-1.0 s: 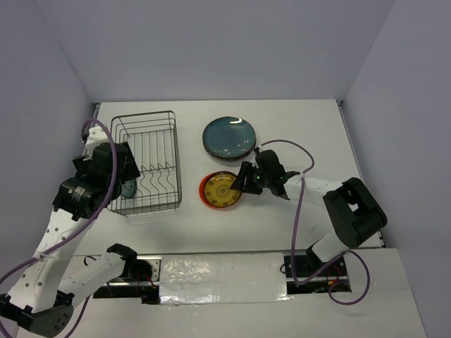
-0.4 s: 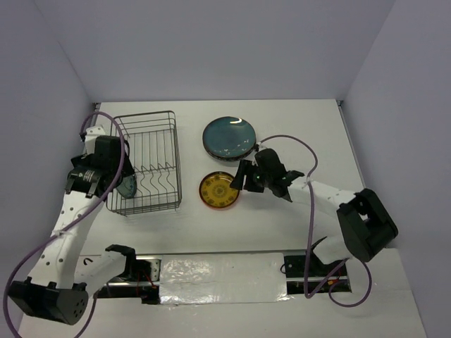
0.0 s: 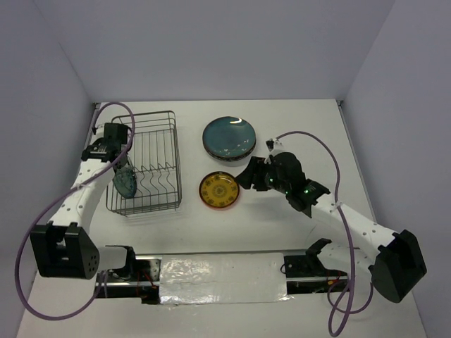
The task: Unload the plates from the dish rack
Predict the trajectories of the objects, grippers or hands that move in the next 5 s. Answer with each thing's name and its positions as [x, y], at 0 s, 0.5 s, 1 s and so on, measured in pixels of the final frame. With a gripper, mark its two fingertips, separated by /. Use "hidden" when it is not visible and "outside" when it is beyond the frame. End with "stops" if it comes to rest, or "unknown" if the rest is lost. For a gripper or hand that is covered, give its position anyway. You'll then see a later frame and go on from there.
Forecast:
blue patterned plate: [125, 182] [124, 181] [124, 180] [125, 178] [129, 173] [131, 158] [118, 134] [184, 163] [200, 178] [214, 177] [218, 186]
robot's left gripper: [103, 175]/[121, 169] [109, 174]/[111, 173] [109, 176]/[112, 175] [113, 172]/[115, 172] [119, 165]/[121, 165] [115, 160]/[117, 160] [96, 134]/[98, 134] [168, 164]/[169, 164] [183, 178]/[185, 178] [138, 173]/[161, 167] [109, 180]/[135, 172]
robot's right gripper: [235, 179]/[248, 179] [239, 181]/[252, 180] [241, 184]/[254, 183] [242, 184]/[255, 184] [243, 185]/[256, 184] [243, 186]/[256, 185] [238, 185]/[254, 183] [223, 183]/[234, 177] [220, 176]/[220, 176] [234, 176]/[234, 176] [234, 184]/[235, 185]

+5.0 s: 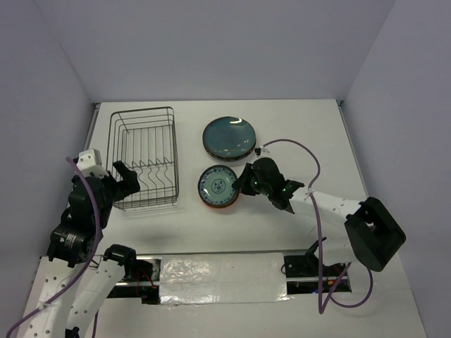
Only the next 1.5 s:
robot's left gripper: [109, 180]/[135, 172] [109, 179]/[135, 171] [102, 182]/[128, 172] [99, 183]/[125, 172]
robot's right gripper: [234, 184]/[235, 185] [229, 183]/[244, 186] [248, 175]/[269, 177] [302, 161]/[331, 165]

